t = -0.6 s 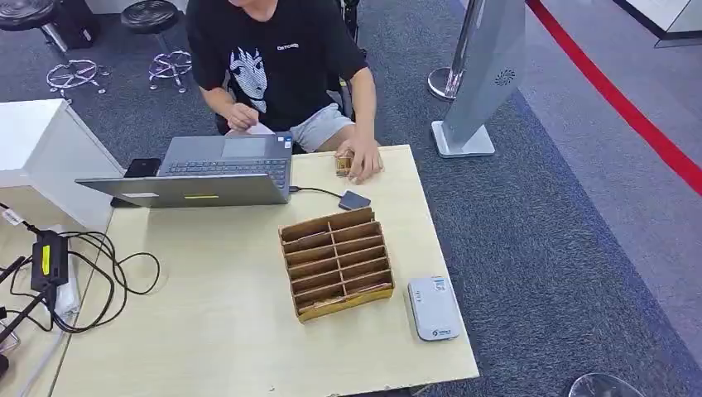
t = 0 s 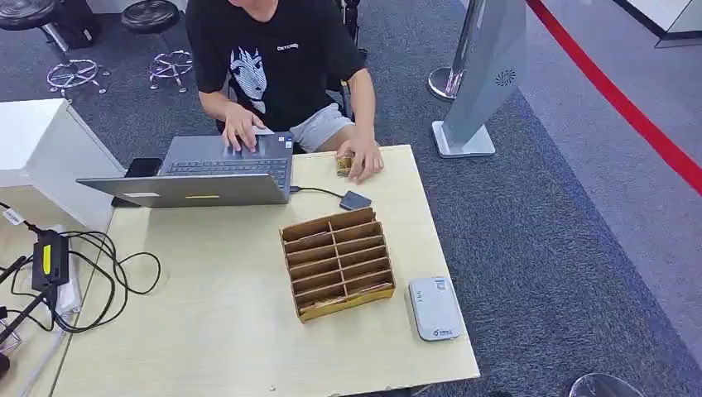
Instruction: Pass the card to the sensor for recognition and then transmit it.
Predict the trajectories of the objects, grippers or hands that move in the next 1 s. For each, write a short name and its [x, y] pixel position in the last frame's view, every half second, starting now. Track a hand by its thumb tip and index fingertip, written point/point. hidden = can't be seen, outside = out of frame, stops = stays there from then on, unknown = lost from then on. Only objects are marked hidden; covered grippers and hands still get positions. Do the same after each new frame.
human hand on the left: [265, 128]/[253, 150] [263, 118]/[254, 137] [274, 130]/[269, 134]
human hand on the right: [337, 156]/[350, 179] [338, 157]/[351, 178] [328, 159]/[355, 166]

